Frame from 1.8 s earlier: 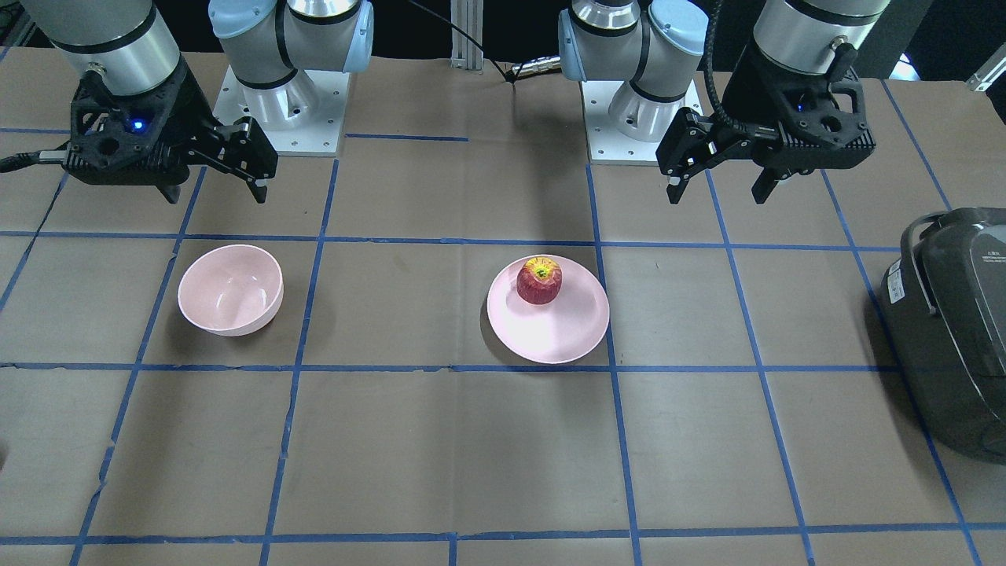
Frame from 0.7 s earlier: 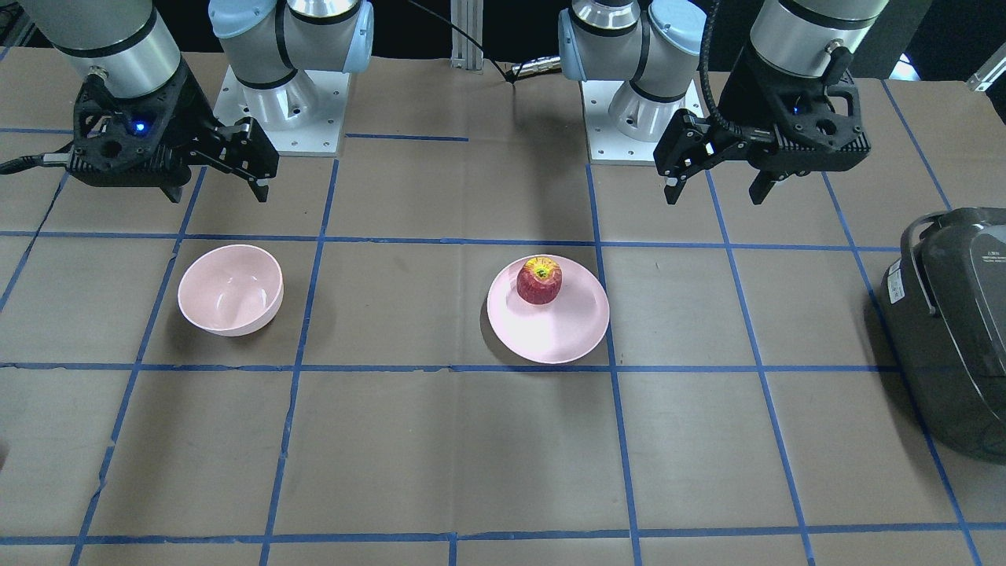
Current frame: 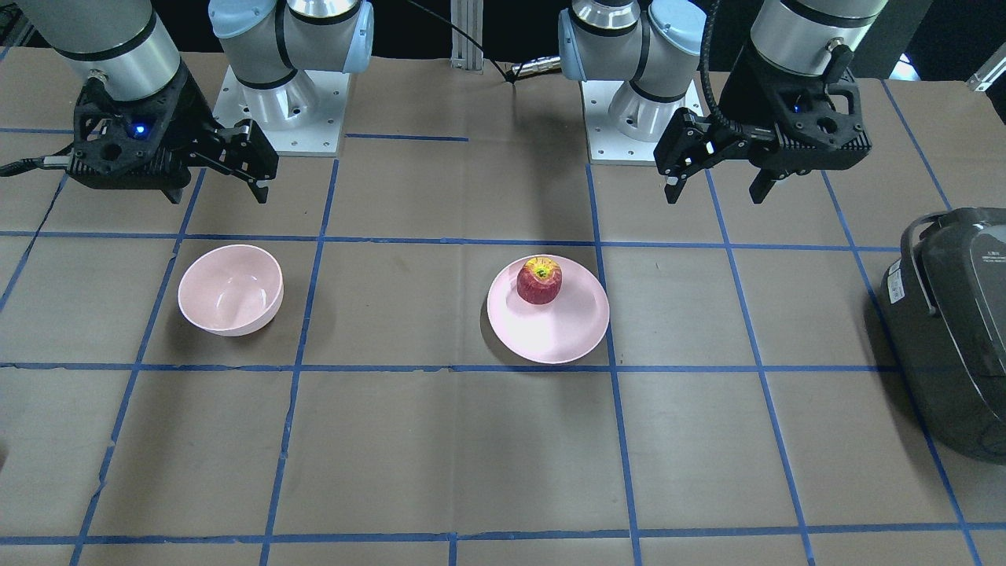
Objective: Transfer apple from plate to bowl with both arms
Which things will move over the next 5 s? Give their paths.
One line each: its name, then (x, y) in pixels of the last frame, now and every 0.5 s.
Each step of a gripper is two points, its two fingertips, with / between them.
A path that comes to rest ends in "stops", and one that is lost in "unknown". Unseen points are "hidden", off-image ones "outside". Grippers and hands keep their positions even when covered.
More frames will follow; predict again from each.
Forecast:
pink bowl: (229, 289) (229, 289) (229, 289) (229, 289) (229, 289) (229, 289) (229, 289) (229, 289) (234, 290) (242, 291) (263, 292)
robot's left gripper: (750, 199)/(673, 199) (750, 198)/(673, 198) (750, 198)/(673, 198) (750, 198)/(673, 198) (751, 196)/(673, 196) (741, 201)/(665, 201) (699, 232)/(633, 233) (628, 249)/(570, 251) (589, 266)/(535, 269) (573, 278)/(521, 281) (568, 281)/(518, 283)
robot's right gripper: (262, 197)/(183, 197) (262, 198)/(184, 198) (261, 198)/(183, 198) (261, 198)/(183, 198) (261, 198)/(183, 198) (261, 199)/(184, 199) (209, 214)/(137, 209) (189, 269)/(129, 267) (209, 291)/(163, 290) (201, 291)/(196, 291) (224, 294)/(222, 294)

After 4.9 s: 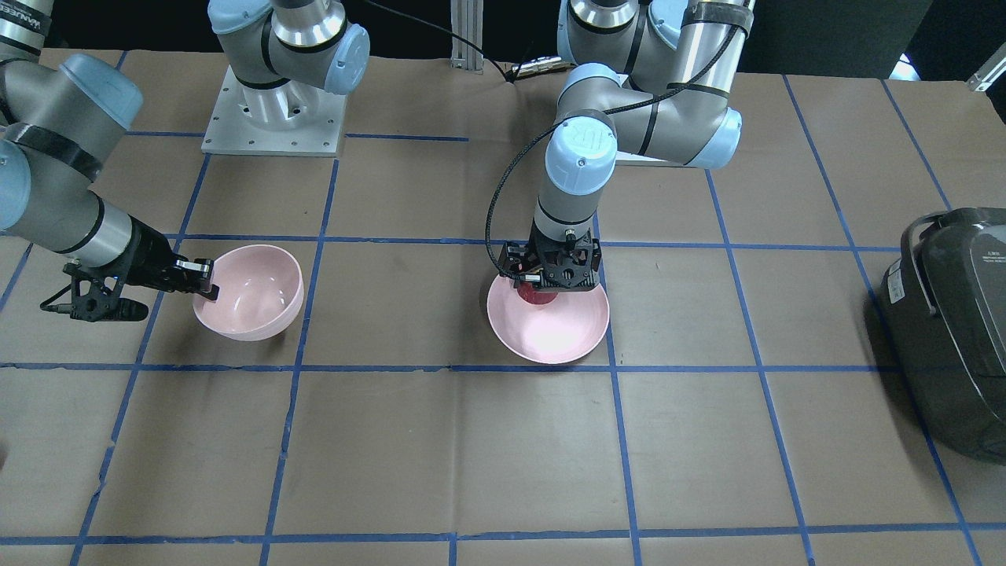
red apple: (539, 281) (539, 281) (542, 267) (547, 239) (510, 243) (457, 260) (404, 277) (386, 285) (378, 291) (371, 296) (371, 296)
pink bowl: (248, 292) (322, 291) (361, 293) stops
robot's left gripper: (568, 281)/(518, 283) (562, 283)/(523, 284) (565, 274)/(525, 275) (573, 236)/(530, 238) (538, 224)/(493, 229) (476, 256)/(431, 267) (428, 268)/(386, 285) (393, 287)/(353, 303) (394, 284)/(351, 301) (416, 263)/(359, 282) (518, 225)/(452, 241)
robot's right gripper: (216, 294)/(213, 294) (296, 293)/(293, 293) (330, 291)/(328, 291) (329, 294)/(292, 295) (241, 268)/(177, 262) (213, 182)/(139, 173) (228, 170)/(154, 163) (218, 172)/(143, 163) (194, 177)/(116, 163) (175, 187)/(93, 173) (213, 189)/(134, 184)

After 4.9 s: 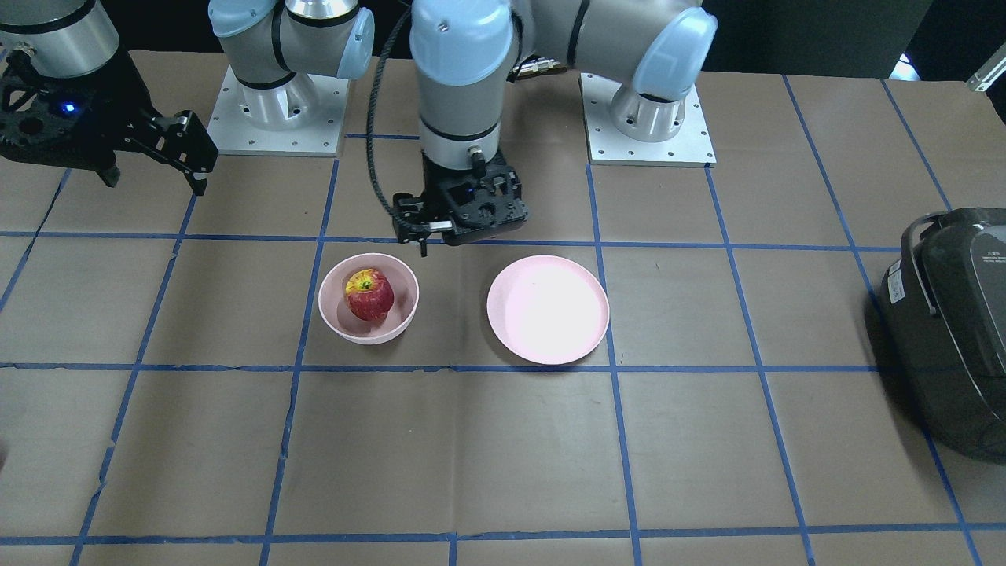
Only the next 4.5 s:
robot's left gripper: (490, 233)/(426, 250) (619, 194)/(546, 196) (684, 196)/(608, 184) (691, 197)/(615, 183) stops
robot's right gripper: (200, 189)/(119, 181) (262, 185)/(185, 188) (267, 187)/(188, 190) (257, 195)/(176, 198) stops

